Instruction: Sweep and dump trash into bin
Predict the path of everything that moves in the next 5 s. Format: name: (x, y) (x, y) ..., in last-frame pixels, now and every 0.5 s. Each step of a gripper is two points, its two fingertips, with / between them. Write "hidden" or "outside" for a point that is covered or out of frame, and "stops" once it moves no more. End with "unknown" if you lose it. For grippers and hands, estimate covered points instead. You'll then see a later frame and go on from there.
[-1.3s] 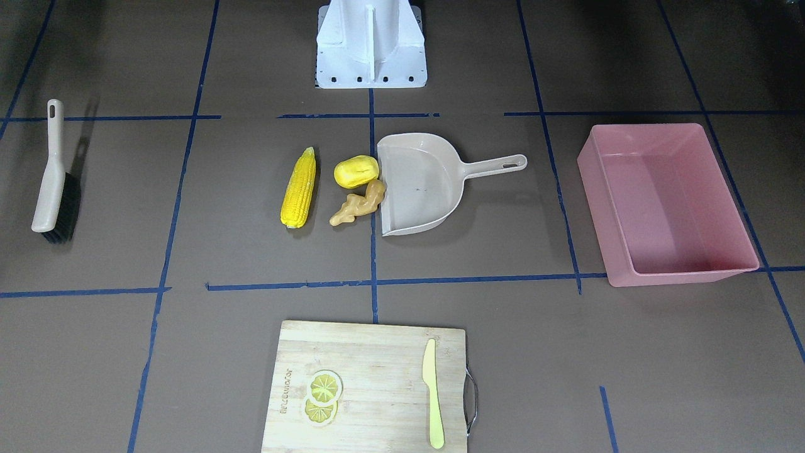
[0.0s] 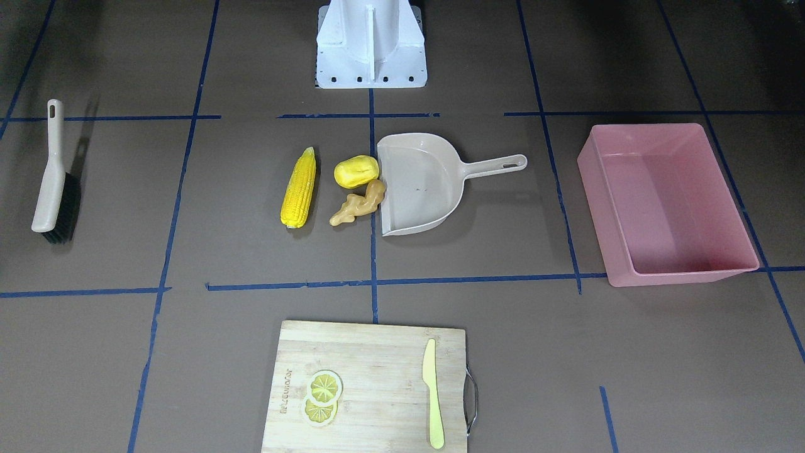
white brush with black bristles: (55, 184) (55, 184) (55, 184) (55, 184) (55, 184) (55, 184) (55, 184) (55, 184) (63, 184) (105, 187) (147, 190)
robot's left gripper: outside outside (789, 212)/(736, 190) (678, 231)/(634, 199) (604, 230)/(567, 192) (581, 226)/(547, 187) (572, 229)/(539, 191) (564, 229)/(532, 192) (541, 216)/(517, 176) (507, 194)/(496, 155) (495, 189)/(488, 152)
robot's right gripper: outside outside outside (11, 144)/outside (64, 144)/(19, 145) (85, 135)/(41, 137) (89, 136)/(45, 137) (83, 140)/(53, 140) (86, 136)/(74, 137) (125, 141)/(113, 144) (163, 146)/(151, 150)

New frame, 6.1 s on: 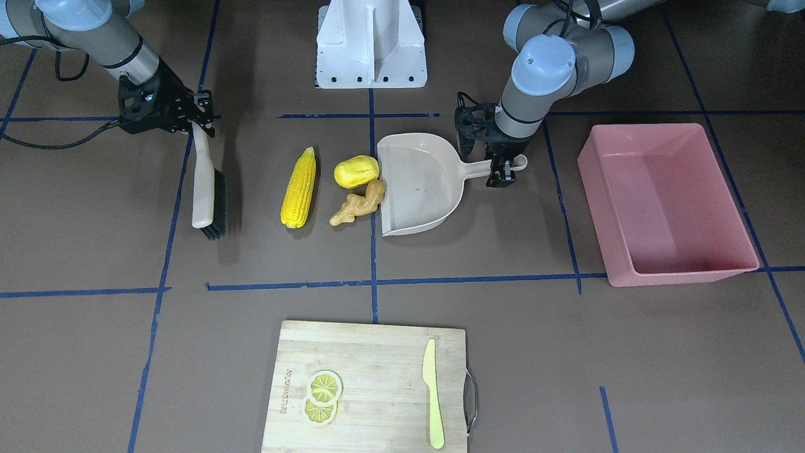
white brush with black bristles: (206, 180) (227, 173) (248, 166) (260, 162) (270, 159) (294, 160) (317, 161) (318, 161) (319, 160) (305, 161) (263, 166)
white dustpan: (429, 181) (429, 185) (430, 189) (429, 191) (427, 192) (412, 194) (396, 196) (391, 193) (387, 191) (386, 190) (392, 193)
yellow corn cob: (298, 190) (298, 190) (298, 190) (298, 190) (298, 190) (320, 188) (344, 185) (351, 180) (358, 175) (364, 172) (369, 173)
yellow toy potato: (356, 171) (356, 171) (356, 171) (356, 171) (356, 171) (364, 171) (373, 170) (380, 172) (387, 174) (394, 175) (400, 175)
tan ginger root: (358, 204) (356, 206) (354, 207) (352, 208) (351, 209) (364, 216) (379, 224) (380, 221) (381, 219) (384, 219) (393, 223)
robot's left gripper: (492, 188)/(488, 164) (493, 192)/(491, 179) (494, 193)/(492, 180) (495, 193)/(492, 181) (489, 194)/(487, 182) (476, 196)/(474, 183) (458, 196)/(455, 184) (449, 194)/(447, 182) (447, 193)/(444, 181) (448, 194)/(445, 182) (457, 195)/(454, 182)
robot's right gripper: (217, 137)/(205, 140) (237, 133)/(226, 135) (262, 121)/(251, 123) (276, 118)/(265, 119) (287, 114)/(276, 116) (306, 114)/(295, 116) (328, 113)/(317, 116) (345, 113)/(334, 115) (345, 114)/(334, 116) (328, 109)/(316, 111) (275, 117)/(263, 118)

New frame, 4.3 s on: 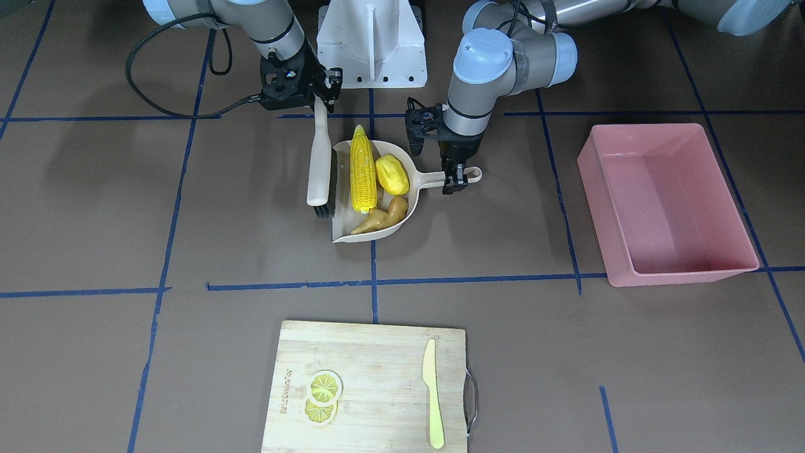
white brush with black bristles: (320, 160) (278, 164) (236, 169) (201, 174) (169, 179) (145, 182) (146, 182) stops
white dustpan: (384, 189) (390, 192) (396, 194) (497, 187) (626, 176) (728, 169) (749, 171) (771, 173) (737, 175) (620, 177) (503, 178)
yellow corn cob: (362, 171) (367, 172) (372, 173) (470, 167) (597, 159) (684, 158) (661, 182) (637, 206) (622, 219) stops
yellow toy potato: (391, 175) (398, 175) (405, 175) (503, 166) (628, 154) (712, 147) (675, 155) (638, 163) (613, 161) stops
tan ginger root: (381, 218) (390, 222) (399, 226) (507, 217) (644, 205) (738, 199) (706, 210) (675, 222) (658, 228) stops
robot's left gripper: (448, 194)/(446, 182) (451, 195)/(448, 182) (490, 194)/(484, 180) (595, 182)/(586, 168) (723, 162)/(709, 149) outside outside outside outside (742, 179)/(732, 165) (559, 184)/(557, 171)
robot's right gripper: (335, 110)/(323, 112) (299, 114)/(287, 115) (237, 123)/(225, 123) (204, 131)/(191, 131) (178, 134)/(165, 134) (173, 137)/(161, 137) (174, 137)/(162, 137) stops

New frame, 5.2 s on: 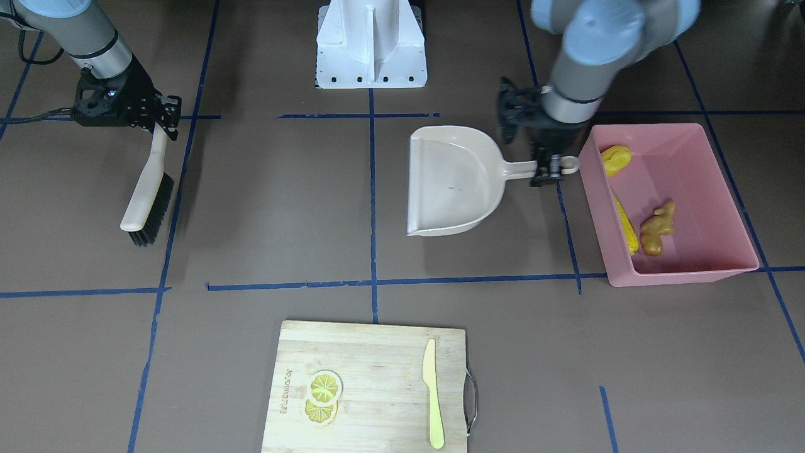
white brush with black bristles: (151, 186) (141, 185) (132, 183) (118, 182) (100, 182) (89, 182) (78, 182) stops
white dustpan: (465, 179) (452, 179) (439, 180) (431, 183) stops
robot's left gripper: (526, 186)/(525, 172) (500, 182)/(498, 169) (497, 181)/(495, 169) (493, 187)/(491, 174) (513, 212)/(504, 177) (568, 232)/(550, 195) (655, 244)/(629, 204) (746, 238)/(707, 195) outside outside outside
robot's right gripper: (178, 140)/(166, 140) (171, 141)/(159, 140) (157, 137)/(144, 137) (140, 135)/(127, 135) (113, 139)/(101, 139) (97, 136)/(85, 136) (96, 138)/(84, 138) (94, 139)/(65, 139) (40, 131)/(1, 130) outside outside

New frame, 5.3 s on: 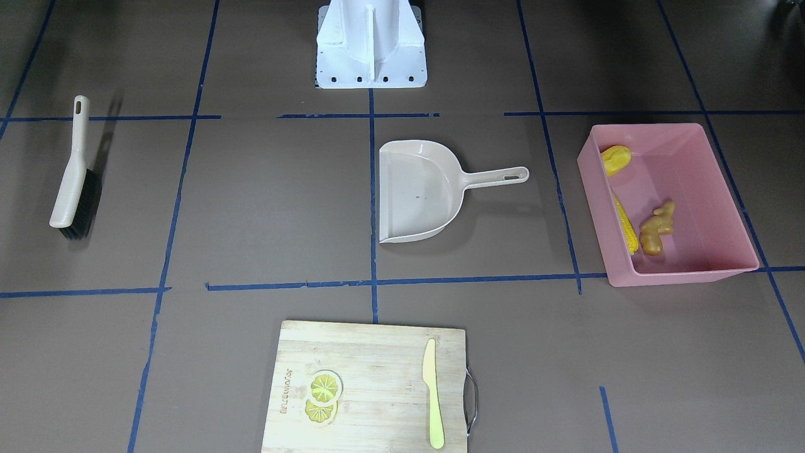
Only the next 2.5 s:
robot's left gripper: outside outside outside/(770, 177) outside outside outside

